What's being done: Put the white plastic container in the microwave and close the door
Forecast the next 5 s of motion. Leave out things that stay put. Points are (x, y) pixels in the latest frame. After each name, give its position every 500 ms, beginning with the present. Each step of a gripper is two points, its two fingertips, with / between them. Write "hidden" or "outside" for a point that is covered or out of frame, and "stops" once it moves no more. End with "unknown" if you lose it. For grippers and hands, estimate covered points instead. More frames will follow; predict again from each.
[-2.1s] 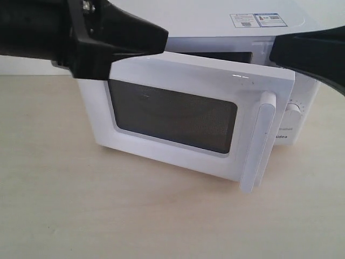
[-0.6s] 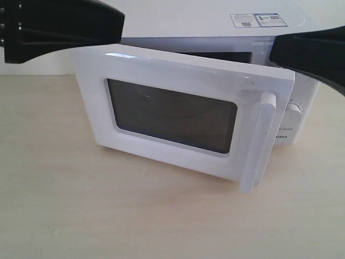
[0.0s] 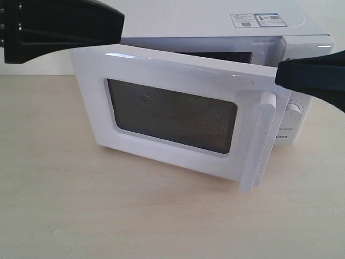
white microwave door: (182, 114) (182, 114) (182, 114) (182, 114) (182, 114) (182, 114) (182, 114) (182, 110) (183, 106) (181, 101) (180, 97)
robot's right gripper: (277, 71)/(277, 71) (297, 3)/(297, 3) outside outside (272, 63)/(273, 63) (202, 74)/(202, 74) (213, 66)/(213, 66) (225, 67)/(226, 67) (237, 58)/(237, 58) (232, 67)/(232, 67) (228, 55)/(228, 56)

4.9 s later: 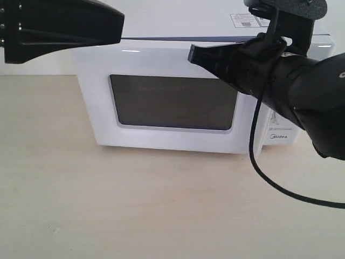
robot's left gripper: (123, 24)/(125, 26) (123, 24)/(125, 26) (123, 24)/(125, 26) (123, 24)/(125, 26) (123, 24)/(125, 26) (123, 24)/(125, 26) (123, 24)/(125, 26) (123, 24)/(125, 26) (123, 24)/(125, 26) (123, 24)/(125, 26) outside
robot's right gripper: (229, 56)/(229, 56) (228, 60)/(228, 60) (231, 56)/(231, 56) (226, 49)/(226, 49) (233, 53)/(234, 53) (235, 56)/(236, 56) (246, 39)/(246, 38) (276, 76)/(276, 76) stops

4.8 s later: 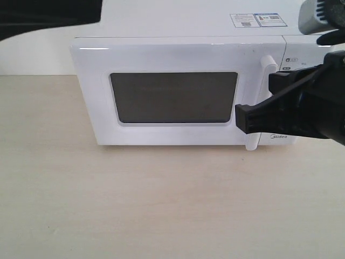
robot's left gripper: outside/(103, 1) outside outside outside outside outside stops
robot's right gripper: (276, 79)/(276, 79) (276, 79)/(276, 78) (276, 79)/(276, 78) (276, 79)/(276, 78) (276, 78)/(276, 78) (276, 78)/(276, 78) (276, 78)/(276, 78) outside outside outside outside

